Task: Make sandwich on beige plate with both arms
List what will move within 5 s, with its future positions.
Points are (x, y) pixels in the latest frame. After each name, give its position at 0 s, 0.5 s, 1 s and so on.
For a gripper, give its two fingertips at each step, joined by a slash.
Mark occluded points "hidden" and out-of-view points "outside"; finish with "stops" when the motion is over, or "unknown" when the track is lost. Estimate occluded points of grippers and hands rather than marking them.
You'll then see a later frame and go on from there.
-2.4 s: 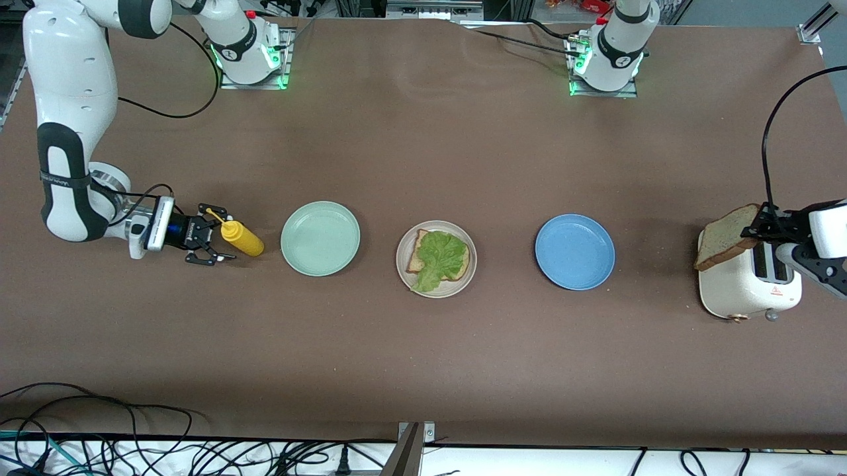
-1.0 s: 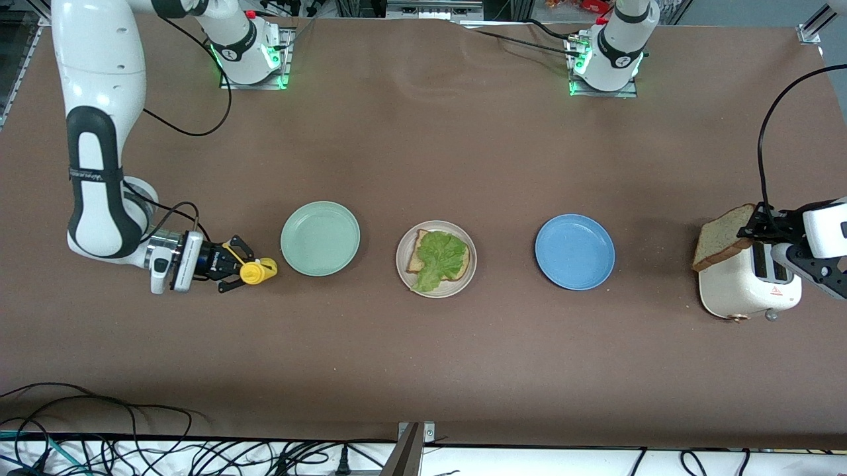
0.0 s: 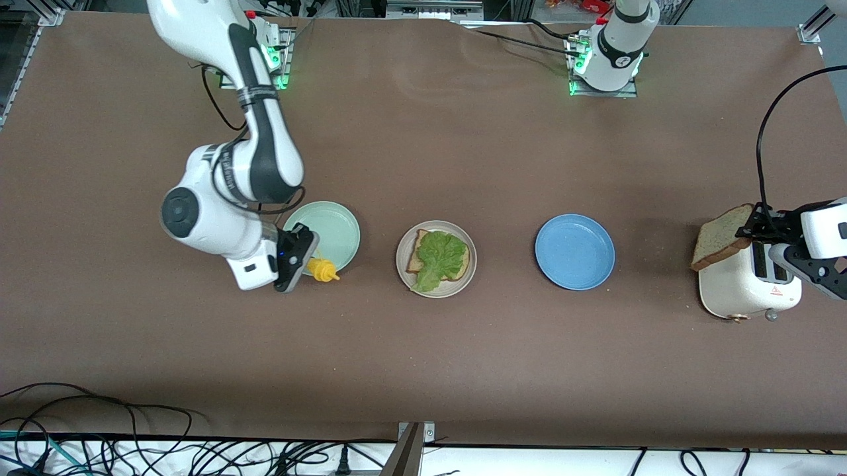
yellow mustard bottle: (318, 268) (349, 251) (353, 235) (350, 233) (328, 242) (330, 259) (299, 263) (269, 258) (239, 252) (240, 245) (245, 236)
slice of bread: (723, 237) (723, 237) (723, 237) (723, 237) (722, 237) (717, 237) (685, 232) (625, 224) (559, 215) (492, 218) (450, 233)
robot's left gripper: (739, 233)/(743, 235) (739, 233)/(743, 235) (739, 233)/(743, 235) (739, 233)/(743, 235) (739, 233)/(743, 235) (734, 233)/(738, 236) (700, 230)/(703, 232) (644, 224)/(647, 226) (568, 218)/(571, 219) (501, 223)/(504, 223) (447, 235)/(449, 235)
robot's right gripper: (308, 264)/(310, 260) (329, 247)/(332, 243) (349, 244)/(350, 240) (341, 237)/(343, 233) (319, 244)/(322, 240) (308, 255)/(310, 250) (290, 263)/(291, 259) (269, 265)/(271, 260) (249, 260)/(251, 256) (250, 254)/(251, 250) (259, 241)/(260, 237)

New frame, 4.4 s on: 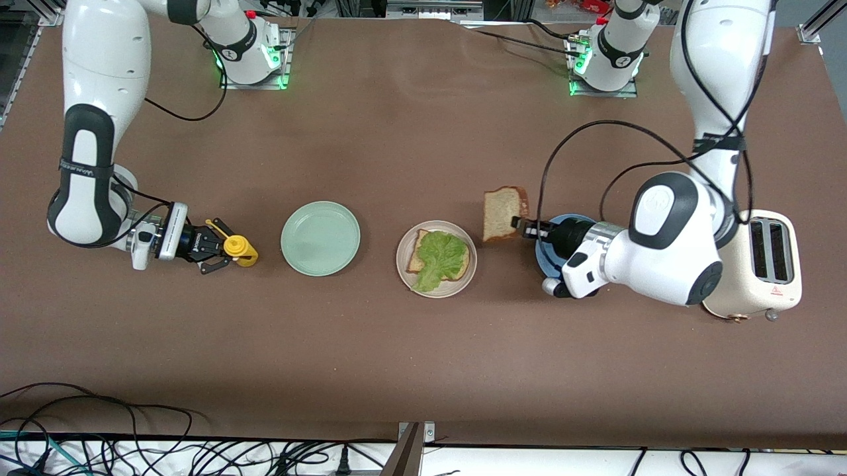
yellow mustard bottle: (238, 249) (244, 237) stops
slice of bread: (506, 214) (458, 229) (428, 242) (421, 249) (422, 254) (427, 260) stops
robot's left gripper: (514, 220)/(517, 220) (463, 235)/(465, 235) (440, 246)/(443, 246) (431, 253)/(434, 253) (431, 257)/(434, 257) (443, 266)/(449, 266) (443, 269)/(462, 267) (460, 281)/(482, 277) (497, 276)/(526, 278) (547, 266)/(582, 272) (603, 254)/(644, 259)
robot's right gripper: (251, 256)/(252, 252) (258, 243)/(258, 239) (254, 248)/(256, 233) (228, 258)/(235, 224) (179, 259)/(185, 224) (143, 269)/(152, 231) (96, 250)/(120, 216) (77, 213)/(123, 190) (83, 171)/(131, 170) (58, 156)/(112, 156) (59, 150)/(112, 152)

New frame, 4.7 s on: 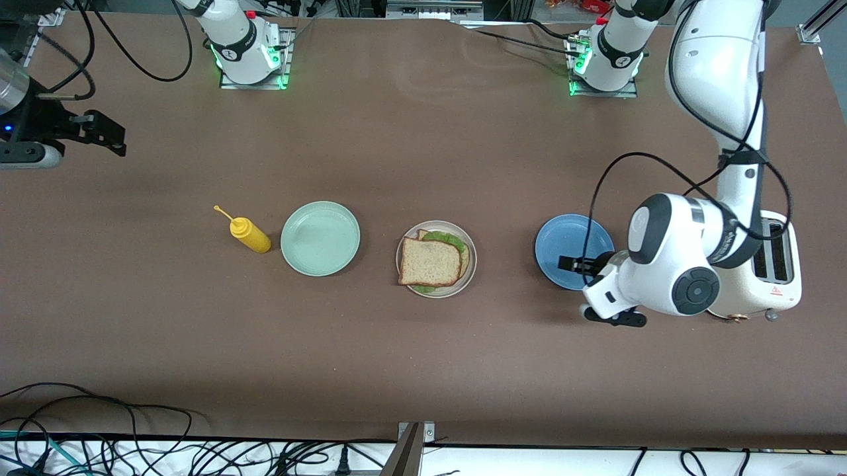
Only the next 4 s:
robot's left gripper: (562, 261)/(598, 267) (618, 251)/(660, 256) (668, 229)/(713, 231) (691, 213)/(741, 211) (691, 173)/(742, 172) (691, 164)/(742, 163) (691, 164)/(743, 163) (691, 165)/(743, 165) (689, 173)/(740, 172)

